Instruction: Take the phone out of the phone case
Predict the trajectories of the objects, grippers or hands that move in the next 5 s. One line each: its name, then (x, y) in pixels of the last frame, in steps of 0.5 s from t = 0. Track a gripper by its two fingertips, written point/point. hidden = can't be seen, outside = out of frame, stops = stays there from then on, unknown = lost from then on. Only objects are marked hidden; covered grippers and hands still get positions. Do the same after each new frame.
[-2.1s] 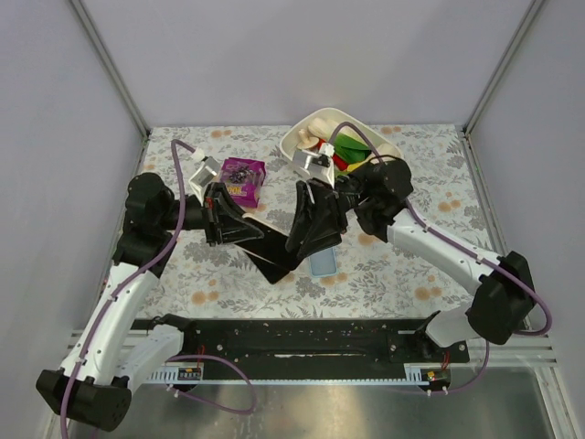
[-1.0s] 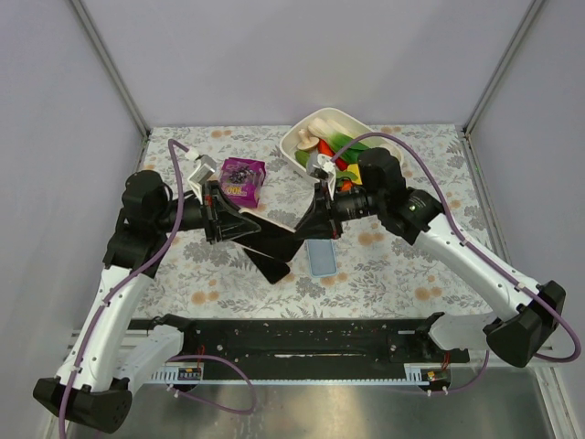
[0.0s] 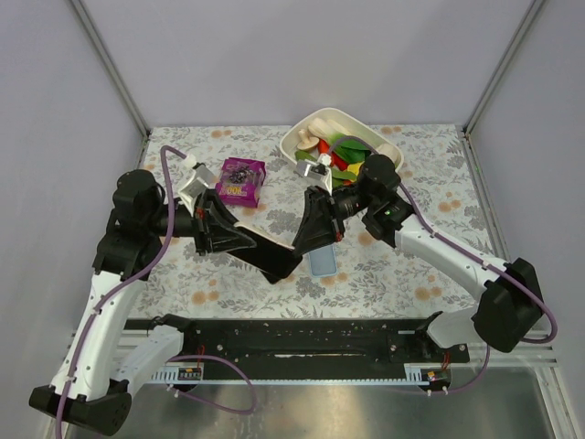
black phone with purple edge: (265, 251) (265, 262) (265, 270) (265, 241) (259, 193) (263, 202) (266, 212) (267, 218) (268, 224) (272, 228) (271, 236)
cream phone case: (265, 251) (265, 262) (265, 269) (265, 241) (259, 193) (263, 202) (266, 212) (267, 218) (268, 224) (272, 228) (271, 235)
left gripper: (257, 244)/(251, 246) (256, 256)/(254, 254) (255, 264)/(256, 259) (258, 235)/(253, 236) (252, 185)/(247, 190) (255, 195)/(250, 199) (258, 204)/(252, 207) (258, 211)/(253, 213) (259, 217)/(253, 219) (265, 221)/(259, 223) (263, 229)/(257, 231)
right gripper: (292, 246)/(295, 253) (291, 260)/(294, 265) (286, 268)/(291, 273) (291, 227)/(292, 243) (302, 209)/(298, 226) (298, 205)/(297, 219) (294, 201)/(296, 212) (296, 203)/(299, 215) (299, 205)/(301, 219) (290, 218)/(291, 226) (288, 229)/(289, 236)

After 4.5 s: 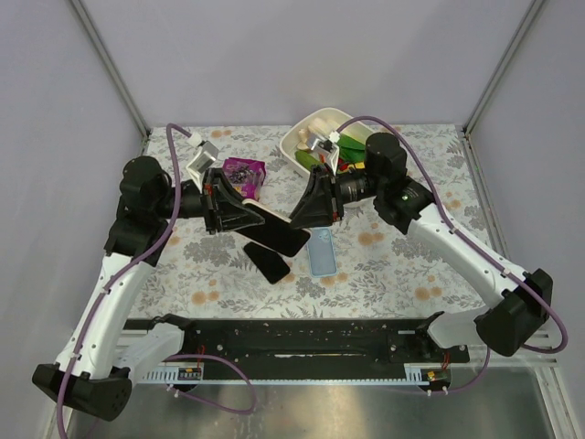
black phone with purple edge: (272, 229) (271, 237) (267, 250) (263, 264) (260, 263) (258, 242) (253, 223) (246, 205) (244, 196) stops
cream phone case: (272, 228) (271, 236) (268, 249) (264, 261) (261, 260) (258, 240) (253, 222) (246, 204) (244, 196) stops
left gripper: (265, 221)/(260, 223) (262, 229)/(257, 231) (258, 243)/(254, 242) (255, 255)/(254, 250) (250, 253)/(251, 248) (252, 228)/(248, 229) (248, 208)/(243, 211) (242, 189)/(237, 194) (239, 180)/(235, 186) (243, 183)/(238, 188) (244, 183)/(239, 188)
right gripper: (290, 219)/(291, 227) (288, 229)/(289, 237) (284, 242)/(288, 252) (282, 257)/(287, 266) (278, 256)/(283, 265) (276, 233)/(281, 241) (276, 230)/(279, 238) (275, 233)/(278, 243) (277, 223)/(276, 234) (273, 218)/(273, 225) (268, 215)/(271, 220)

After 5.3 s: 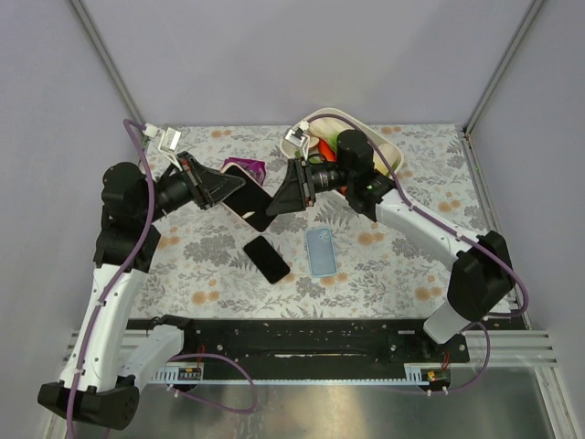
black phone with purple edge: (248, 198) (256, 183) (265, 168) (271, 156) (271, 151) (272, 152) (274, 152) (276, 155) (278, 163) (287, 177) (316, 211)
cream phone case: (248, 198) (256, 183) (265, 168) (271, 156) (271, 151) (272, 152) (274, 152) (276, 154) (268, 154) (242, 166) (222, 213)
left gripper: (246, 181)/(240, 187) (253, 187)/(252, 200) (260, 193)/(264, 213) (267, 196)/(276, 222) (276, 190)/(284, 208) (277, 187)/(284, 198) (276, 183)/(281, 193) (274, 179)/(276, 187) (266, 172)/(266, 179) (247, 183)/(244, 186) (223, 229)/(218, 231)
right gripper: (266, 212)/(270, 216) (272, 200)/(276, 203) (279, 187)/(283, 191) (285, 176)/(289, 179) (286, 171)/(291, 176) (286, 173)/(291, 178) (288, 174)/(293, 179) (290, 177)/(295, 181) (292, 183)/(296, 187) (301, 197)/(306, 200) (328, 227)/(332, 230)

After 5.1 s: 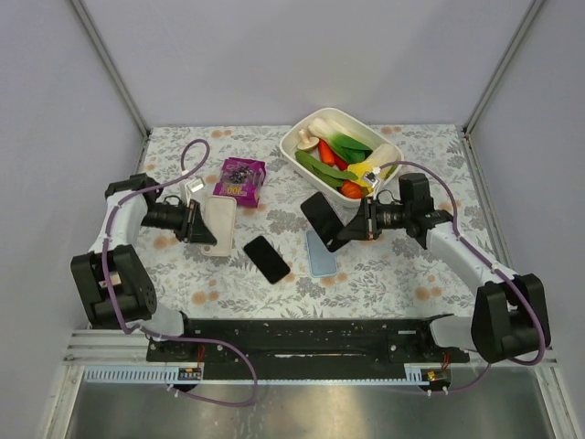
black phone with purple edge: (324, 221) (341, 225) (356, 194) (365, 190) (363, 196) (356, 201) (349, 206) (313, 218) (287, 222) (284, 229) (283, 231)
cream phone case: (218, 226) (244, 226) (325, 225) (359, 237) (360, 244) (358, 246) stops
left gripper: (218, 241)/(213, 243) (240, 241)/(236, 242) (321, 239)/(317, 241) (360, 251)/(354, 253) (359, 252)/(346, 255) (324, 237)/(319, 241) (289, 221)/(291, 227) (252, 219)/(259, 227) (244, 220)/(253, 228) (243, 221)/(251, 229) (239, 217)/(240, 229)
right gripper: (335, 237)/(340, 239) (352, 239)/(356, 241) (365, 212)/(370, 215) (372, 211)/(377, 214) (371, 216)/(375, 219) (364, 220)/(368, 222) (357, 223)/(361, 225) (322, 232)/(326, 234) (297, 231)/(301, 233) (295, 236)/(300, 239) (304, 225)/(313, 234)

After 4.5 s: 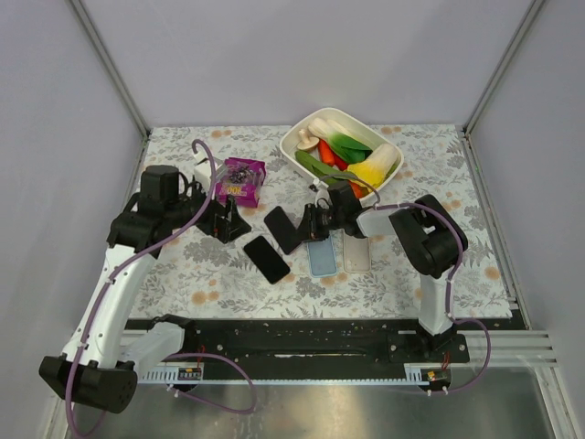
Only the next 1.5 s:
left gripper: (243, 221)/(251, 229) (238, 217)/(239, 229) (234, 212)/(227, 230) (229, 207)/(218, 230)
right gripper: (295, 237)/(300, 240) (305, 225)/(313, 233) (315, 212)/(327, 227) (329, 202)/(344, 222)

